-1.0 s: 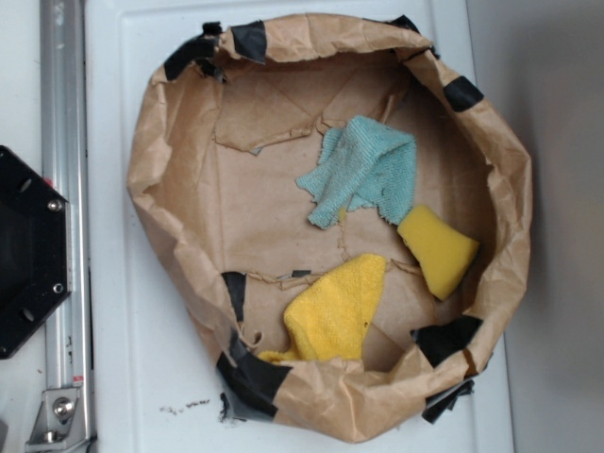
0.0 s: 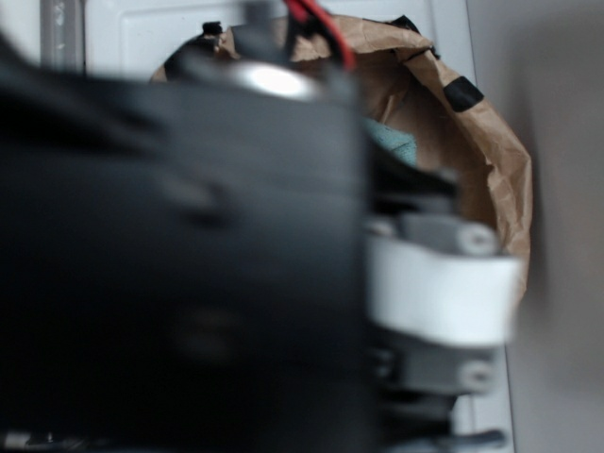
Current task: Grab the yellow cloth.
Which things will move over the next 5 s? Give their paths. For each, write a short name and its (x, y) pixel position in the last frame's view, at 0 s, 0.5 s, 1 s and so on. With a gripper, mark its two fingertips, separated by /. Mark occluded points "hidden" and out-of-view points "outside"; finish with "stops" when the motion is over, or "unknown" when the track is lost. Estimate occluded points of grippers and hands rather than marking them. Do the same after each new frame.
yellow cloth: hidden (333, 314) (332, 317) (331, 321) (330, 324) (333, 313) (333, 313) (332, 315) (326, 323) (323, 325) hidden
black robot gripper: outside (271, 229)/(343, 259) (290, 254)/(347, 277) (315, 285)/(351, 299) (339, 315)/(355, 321) (351, 244)/(367, 251) (286, 169)/(342, 193) (270, 250)/(335, 279) (280, 346)/(342, 370) (282, 355)/(332, 371) (294, 360)/(305, 364)

